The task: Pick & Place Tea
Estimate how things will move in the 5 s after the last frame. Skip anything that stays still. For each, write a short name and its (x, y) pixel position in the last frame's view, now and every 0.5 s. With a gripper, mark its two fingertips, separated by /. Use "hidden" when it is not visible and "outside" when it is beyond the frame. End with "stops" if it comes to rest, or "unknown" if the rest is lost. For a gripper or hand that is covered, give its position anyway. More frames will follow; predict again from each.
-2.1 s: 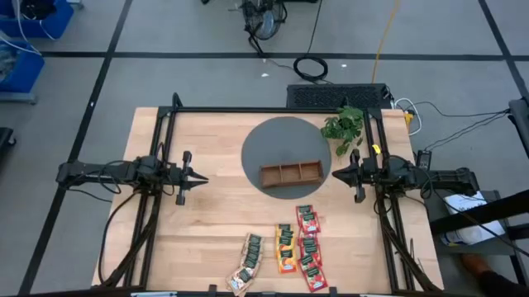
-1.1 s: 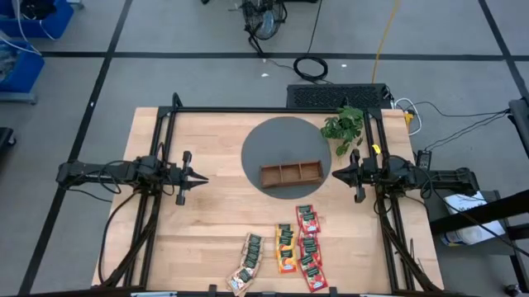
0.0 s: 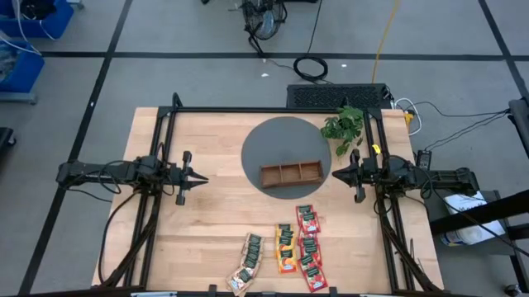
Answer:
robot's left gripper: (210, 181)/(210, 183) (210, 181)/(210, 183) (210, 181)/(210, 183) (210, 180)/(210, 183) (207, 180)/(207, 182) (209, 169)/(208, 171) (246, 191)/(246, 191) (282, 218)/(282, 219) (294, 232)/(294, 232) (305, 249)/(304, 249) (305, 247)/(305, 248)
robot's right gripper: (330, 175)/(330, 175) (330, 175)/(330, 175) (330, 175)/(330, 175) (330, 175)/(330, 175) (331, 174)/(331, 174) (331, 173)/(331, 173) (331, 170)/(331, 170) (331, 183)/(331, 183) (332, 223)/(332, 223) (330, 241)/(330, 240) (331, 241)/(330, 236)

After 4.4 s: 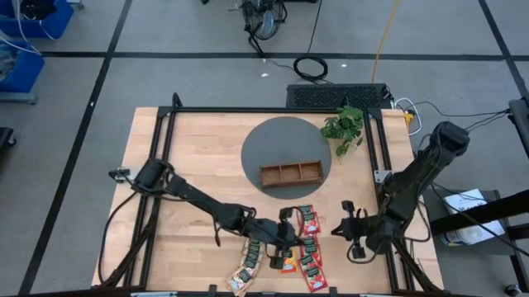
red tea packet: (315, 279) (315, 279) (315, 279) (315, 279) (315, 279) (315, 279) (309, 284) (306, 288) stops
robot's left gripper: (305, 246)/(305, 247) (306, 245)/(306, 246) (303, 259)/(303, 260) (304, 258)/(304, 258) (304, 259)/(304, 260) (305, 257)/(305, 258) (307, 252)/(307, 253) (308, 249)/(308, 250) (311, 242)/(311, 242) (309, 261)/(309, 262) (305, 290)/(305, 290)
robot's right gripper: (331, 235)/(331, 235) (331, 243)/(330, 238) (325, 249)/(324, 243) (320, 254)/(320, 248) (317, 250)/(317, 244) (319, 253)/(318, 247) (317, 250)/(317, 244) (317, 248)/(317, 242) (314, 236)/(314, 236) (319, 235)/(319, 235) (325, 274)/(325, 274)

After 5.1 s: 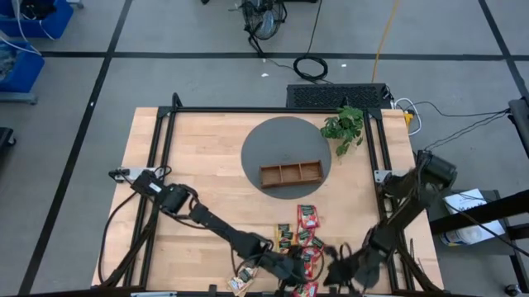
red tea packet: (314, 248) (314, 248) (314, 248) (317, 240) (320, 233) (319, 234) (317, 234) stops
red tea packet: (305, 289) (305, 289) (305, 285) (310, 271) (314, 260) (313, 259) (310, 262) stops
red tea packet: (303, 265) (303, 265) (304, 263) (309, 254) (314, 246) stops
robot's left gripper: (308, 283)/(308, 284) (303, 269)/(303, 270) (305, 263)/(305, 264) (305, 269)/(305, 270) (308, 259)/(308, 259) (305, 240)/(305, 244) (303, 232)/(306, 242) (295, 224)/(299, 236) (288, 220)/(292, 233) (287, 221)/(292, 233) (291, 226)/(294, 236)
robot's right gripper: (323, 290)/(323, 290) (310, 292)/(310, 292) (314, 268)/(314, 268) (316, 252)/(316, 252) (316, 258)/(316, 258) (315, 252)/(315, 251) (312, 248)/(312, 248) (315, 244)/(315, 244) stops

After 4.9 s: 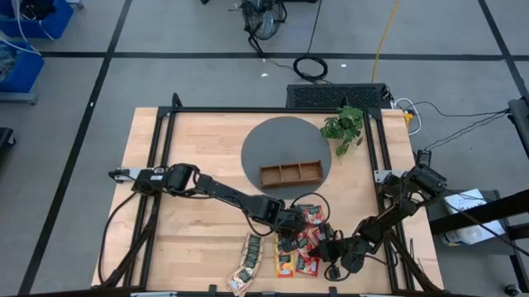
red tea packet: (315, 234) (313, 235) (311, 233) (310, 229) (309, 225) (308, 223) (309, 223) (311, 226) (314, 229) (316, 232) (318, 233)
red tea packet: (312, 246) (315, 243) (321, 238) (325, 236) (330, 235) stops
robot's left gripper: (290, 226)/(294, 237) (296, 229)/(297, 229) (299, 225)/(299, 226) (298, 236)/(298, 236) (298, 238)/(298, 238) (300, 234)/(300, 234) (299, 234)/(299, 235) (296, 228)/(297, 238) (296, 232)/(296, 248) (314, 228)/(314, 244) (314, 230)/(314, 241)
robot's right gripper: (314, 244)/(314, 244) (313, 242)/(313, 242) (313, 245)/(313, 245) (308, 251)/(307, 243) (303, 242)/(302, 231) (300, 241)/(299, 232) (299, 235)/(299, 235) (300, 234)/(300, 233) (318, 231)/(318, 231) (325, 236)/(325, 236) (324, 233)/(324, 233)

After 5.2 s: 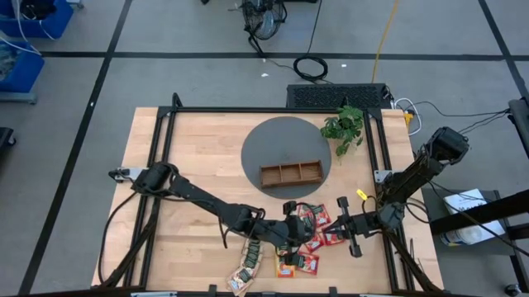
red tea packet: (319, 233) (321, 233) (315, 233) (310, 232) (309, 213) (309, 190) (309, 167) stops
robot's left gripper: (315, 233)/(315, 236) (309, 235)/(309, 235) (308, 233)/(308, 233) (308, 231)/(308, 231) (296, 228)/(296, 235) (274, 251)/(274, 252) (277, 248)/(276, 250) (277, 248)/(277, 248) (278, 244)/(278, 246) stops
robot's right gripper: (323, 232)/(323, 232) (322, 238)/(321, 231) (315, 238)/(313, 228) (307, 232)/(306, 229) (308, 226)/(308, 226) (309, 186)/(309, 186) (307, 163)/(307, 163) (309, 162)/(309, 162) (307, 163)/(307, 163) (307, 163)/(307, 161) (304, 156)/(305, 150)

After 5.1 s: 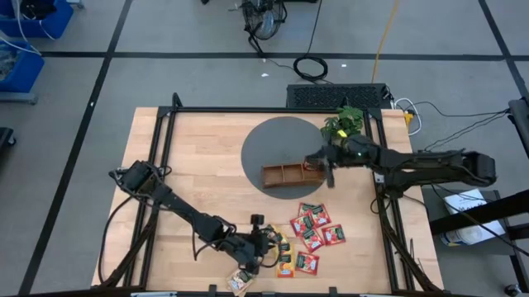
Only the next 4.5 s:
robot's left gripper: (276, 243)/(276, 246) (279, 244)/(280, 246) (277, 243)/(277, 246) (275, 245)/(276, 248) (277, 241)/(278, 244) (275, 241)/(275, 243) (277, 237)/(278, 239) (272, 225)/(275, 233) (270, 224)/(274, 235) (275, 226)/(278, 233)
robot's right gripper: (304, 165)/(304, 159) (309, 231)/(309, 230) (287, 261)/(287, 261) (288, 275)/(288, 275) (287, 280)/(287, 280) (285, 266)/(285, 266) stops

